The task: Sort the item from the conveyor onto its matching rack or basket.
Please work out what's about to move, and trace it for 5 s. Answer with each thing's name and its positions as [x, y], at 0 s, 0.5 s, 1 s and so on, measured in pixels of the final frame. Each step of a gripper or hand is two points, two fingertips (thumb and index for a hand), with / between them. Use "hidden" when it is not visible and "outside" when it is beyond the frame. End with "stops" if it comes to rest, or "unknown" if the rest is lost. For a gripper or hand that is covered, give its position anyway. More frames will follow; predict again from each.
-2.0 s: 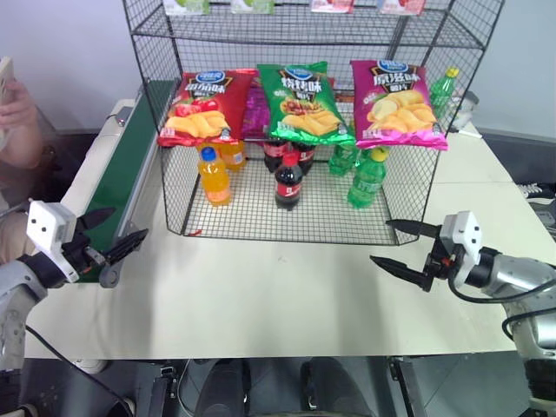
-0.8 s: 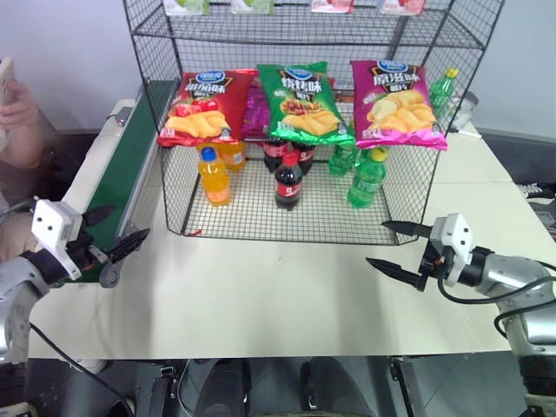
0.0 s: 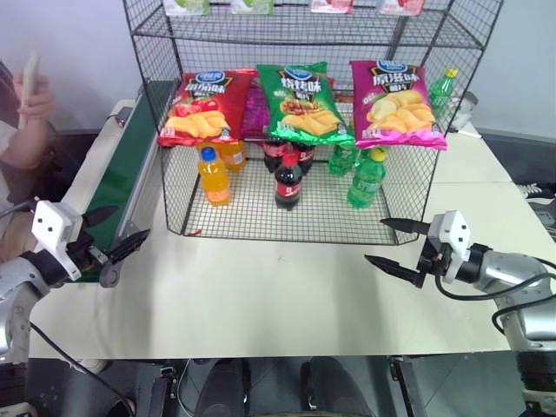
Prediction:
green chip bag: [304, 103] [304, 103] [276, 108] [137, 124] [47, 108] [116, 36] [153, 98] [154, 104] [141, 121] [130, 138] [123, 157]
white smartphone: [29, 90] [50, 90] [59, 94] hidden hidden [35, 54] [35, 47] [37, 53] [42, 74] [30, 84] [26, 82]
left gripper: [118, 207]/[150, 229] [118, 208]/[150, 230] [121, 210]/[153, 232] [125, 213]/[155, 236] [129, 212]/[156, 237] [128, 215]/[156, 240] [127, 215]/[156, 241] [126, 215]/[155, 240] [126, 219]/[154, 245] [114, 225]/[142, 254] [80, 225]/[109, 257]
right gripper: [380, 221]/[364, 255] [380, 221]/[363, 255] [379, 221]/[363, 255] [376, 219]/[361, 253] [374, 221]/[359, 255] [371, 219]/[356, 254] [372, 220]/[357, 255] [371, 221]/[357, 256] [369, 219]/[355, 255] [360, 218]/[348, 255] [338, 223]/[331, 264]
hand on the left: [17, 76]/[38, 78] [31, 78]/[59, 78] [37, 83]/[69, 88] outside outside [19, 52]/[44, 47] [18, 43]/[41, 30] [20, 47]/[44, 36] [28, 62]/[52, 58] [21, 70]/[40, 69] [16, 71]/[35, 67]
hand on the right: outside [243, 70]/[285, 76] [239, 70]/[271, 64] [133, 51]/[162, 25] [36, 66]/[57, 54] [92, 2]/[108, 0] [157, 94]/[176, 102] [136, 113]/[153, 121] [42, 174]/[55, 182] outside outside

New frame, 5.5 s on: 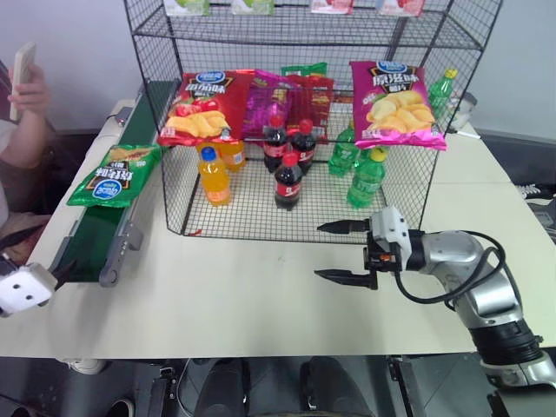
green chip bag: [116, 175] [107, 198] [99, 221] [96, 222] [97, 235] [202, 242] [251, 242] [255, 230] [287, 113] [313, 103] [312, 90]
left gripper: [45, 224]/[76, 261] [59, 228]/[83, 254] [73, 234]/[86, 247] [86, 235]/[90, 238] [89, 235]/[96, 242] [181, 242]/[192, 250] [218, 239]/[229, 246] [200, 229]/[217, 249] [166, 192]/[180, 212] [174, 189]/[192, 208] [173, 190]/[193, 209]
right gripper: [316, 228]/[314, 272] [317, 226]/[314, 269] [319, 224]/[314, 267] [320, 222]/[314, 265] [323, 219]/[316, 259] [301, 222]/[310, 258] [297, 247]/[295, 277] [290, 249]/[286, 256] [337, 148]/[328, 162] [339, 116]/[334, 123] [332, 103]/[328, 110]
hand on the left: [11, 71]/[30, 65] [7, 74]/[26, 66] [3, 76]/[23, 65] [2, 77]/[22, 66] [3, 79]/[23, 68] outside outside outside outside outside outside

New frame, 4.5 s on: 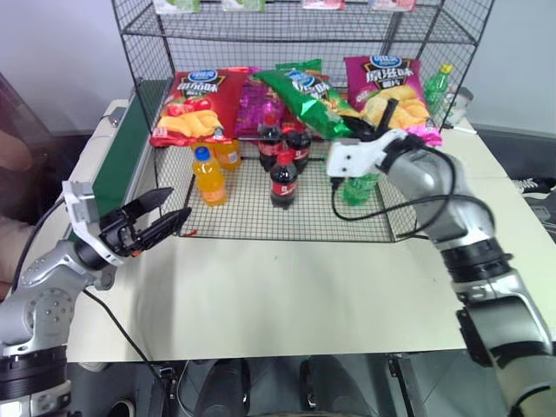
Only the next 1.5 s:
green chip bag: [313, 103] [312, 90] [297, 91] [289, 101]
right gripper: [339, 116]/[334, 123] [332, 103]/[328, 110] [316, 76]/[296, 104] [307, 70]/[281, 111]

